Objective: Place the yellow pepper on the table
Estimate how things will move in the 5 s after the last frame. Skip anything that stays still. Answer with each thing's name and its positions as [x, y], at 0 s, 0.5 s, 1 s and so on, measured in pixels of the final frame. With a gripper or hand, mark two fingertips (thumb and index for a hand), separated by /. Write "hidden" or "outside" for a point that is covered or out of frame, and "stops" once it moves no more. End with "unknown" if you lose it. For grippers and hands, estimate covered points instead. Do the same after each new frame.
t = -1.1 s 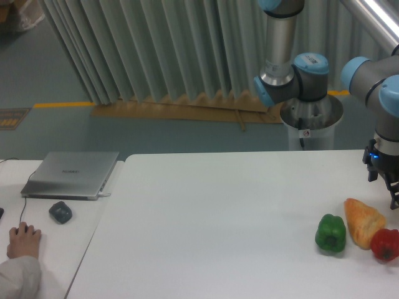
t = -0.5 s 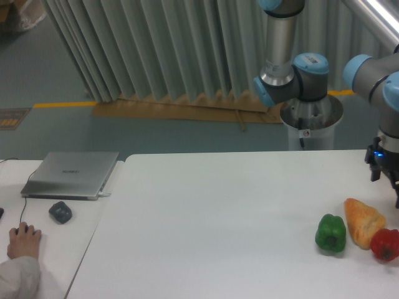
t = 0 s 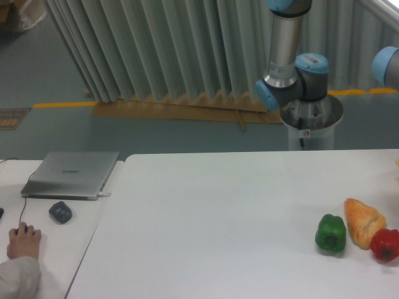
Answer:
yellow bell pepper: hidden hidden hidden hidden hidden hidden hidden hidden [393, 183] [373, 193] [349, 202]
yellow basket: [398, 163] [398, 163] [398, 163] [398, 163] [398, 163] [398, 163] [398, 163] [395, 171] stops
human hand: [9, 247]/[12, 230] [9, 247]/[12, 230] [9, 247]/[12, 230] [9, 246]/[13, 229] [9, 245]/[13, 228] [10, 245]/[14, 227] [10, 245]/[14, 227] [8, 243]/[17, 222] [6, 293]/[22, 278] outside outside
gripper: outside outside outside outside outside outside outside outside outside/[396, 179] [374, 204]/[364, 193] [354, 212]/[346, 202]

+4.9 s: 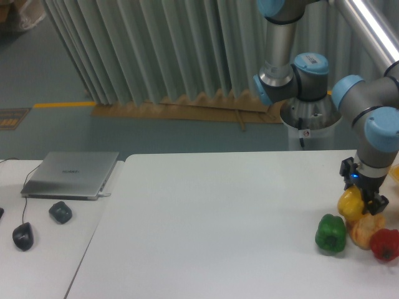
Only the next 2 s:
yellow bell pepper: [353, 204] [334, 194] [325, 196] [320, 196] [321, 196]
human hand: outside [6, 237]/[11, 224] [9, 245]/[13, 226] stops
gripper: [357, 213]/[348, 203] [339, 202]/[332, 192] [328, 204]/[321, 194] [337, 210]/[320, 184] [334, 211]/[318, 185]

